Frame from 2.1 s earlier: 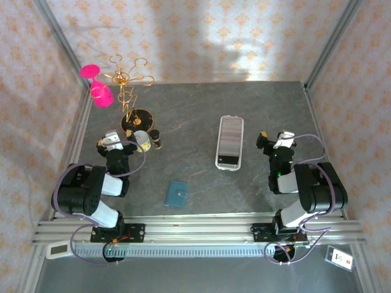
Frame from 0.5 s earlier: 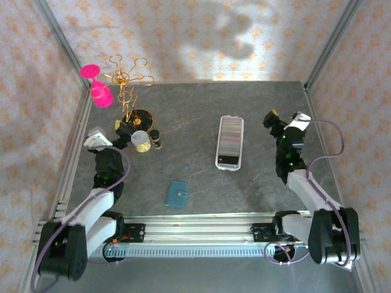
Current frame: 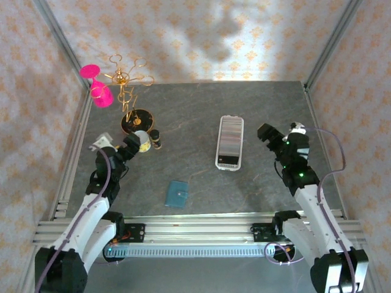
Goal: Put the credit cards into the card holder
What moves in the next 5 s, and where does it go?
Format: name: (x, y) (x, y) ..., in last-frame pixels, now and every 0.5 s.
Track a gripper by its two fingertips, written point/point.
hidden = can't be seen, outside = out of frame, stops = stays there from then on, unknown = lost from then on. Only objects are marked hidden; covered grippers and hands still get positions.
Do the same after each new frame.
teal card holder: (177, 194) (177, 194) (177, 194) (177, 194) (177, 194) (178, 192) (181, 186) (185, 173) stops
robot's left gripper: (119, 146)/(133, 135) (156, 167)/(166, 163) (162, 184)/(171, 181) (164, 188)/(173, 186) (163, 194)/(172, 192) (171, 196)/(177, 195) (177, 189)/(178, 189) (182, 170)/(182, 170) stops
robot's right gripper: (264, 126)/(278, 137) (208, 165)/(209, 165) (187, 182)/(187, 182) (186, 184)/(186, 184) (186, 185)/(186, 185) (187, 185)/(187, 185) (190, 180)/(190, 180) (184, 168)/(189, 169) (186, 168)/(191, 169) (188, 168)/(190, 169) (190, 169)/(190, 169)

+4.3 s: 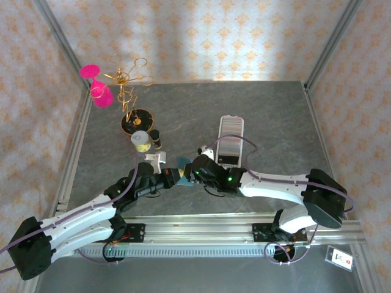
teal card holder: (186, 171) (186, 172) (186, 172) (187, 173) (188, 174) (190, 177) (188, 183) stops
robot's left gripper: (182, 171)/(182, 171) (182, 172)/(182, 172) (182, 172)/(182, 172) (183, 172)/(183, 172) (186, 173)/(186, 173) (187, 178)/(187, 177) (178, 181)/(188, 178) (174, 177)/(187, 175) (178, 176)/(189, 174) (177, 173)/(184, 172) (172, 180)/(175, 179)
robot's right gripper: (187, 168)/(191, 169) (190, 169)/(190, 169) (199, 172)/(199, 172) (198, 171)/(202, 172) (201, 173)/(202, 174) (202, 177)/(202, 177) (201, 178)/(201, 178) (199, 177)/(199, 177) (197, 175)/(197, 175) (203, 177)/(203, 177) (209, 179)/(209, 179)

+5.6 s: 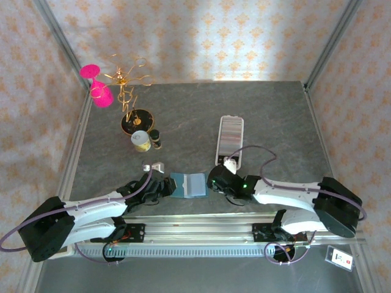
robot's right gripper: (211, 179)/(219, 181) (195, 177)/(202, 177) (198, 184)/(205, 184) (195, 184)/(201, 184) (187, 185)/(193, 186) (182, 184)/(188, 185) (181, 181)/(188, 183) (193, 183)/(202, 184) (189, 185)/(198, 187) (180, 187)/(188, 188) (175, 185)/(183, 187)

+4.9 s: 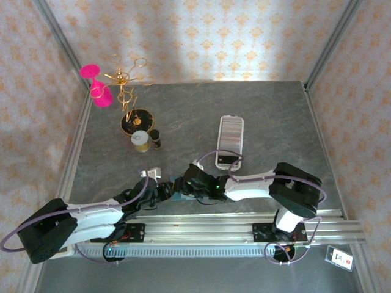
robot's left gripper: (172, 187)/(175, 186) (168, 187)/(172, 186) (164, 188)/(167, 187) (162, 186)/(164, 185) (161, 181)/(165, 179) (175, 177)/(177, 177) (179, 181)/(180, 181) (177, 185)/(178, 185) (175, 188)/(176, 188) stops
robot's right gripper: (176, 185)/(184, 188) (175, 185)/(182, 187) (171, 182)/(179, 185) (156, 175)/(164, 177) (172, 143)/(183, 145) (202, 136)/(219, 126) (224, 155)/(232, 140) (235, 155)/(239, 140) (230, 160)/(232, 143) (227, 161)/(228, 146) (228, 160)/(229, 148)

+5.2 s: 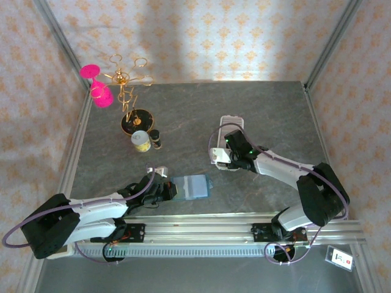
black credit card: hidden hidden hidden hidden hidden (216, 149) (204, 169) (195, 181) stops
robot's left gripper: (176, 188)/(176, 188) (176, 188)/(176, 188) (177, 188)/(177, 188) (176, 188)/(177, 187) (177, 182)/(181, 181) (172, 183)/(176, 183) (166, 184)/(175, 183) (168, 186)/(174, 186) (170, 188)/(174, 187) stops
robot's right gripper: (229, 158)/(229, 149) (229, 155)/(229, 152) (230, 153)/(230, 153) (231, 152)/(231, 152) (230, 153)/(230, 153) (224, 143)/(224, 143) (204, 172)/(204, 172) (199, 181)/(199, 181) stops

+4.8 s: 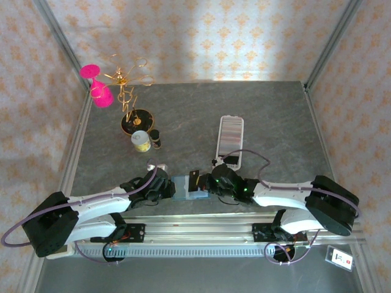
black credit card: (194, 181) (193, 183) (192, 185) (191, 186) (190, 186) (189, 187) (186, 187) (186, 187) (182, 187) stops
robot's right gripper: (198, 181)/(198, 181) (198, 184)/(198, 184) (197, 185)/(197, 185) (195, 186)/(195, 186) (195, 186)/(195, 186) (194, 187)/(194, 187) (189, 186)/(191, 187) (189, 184)/(193, 185) (187, 186)/(188, 186) (189, 184)/(193, 185) (198, 185)/(204, 186)

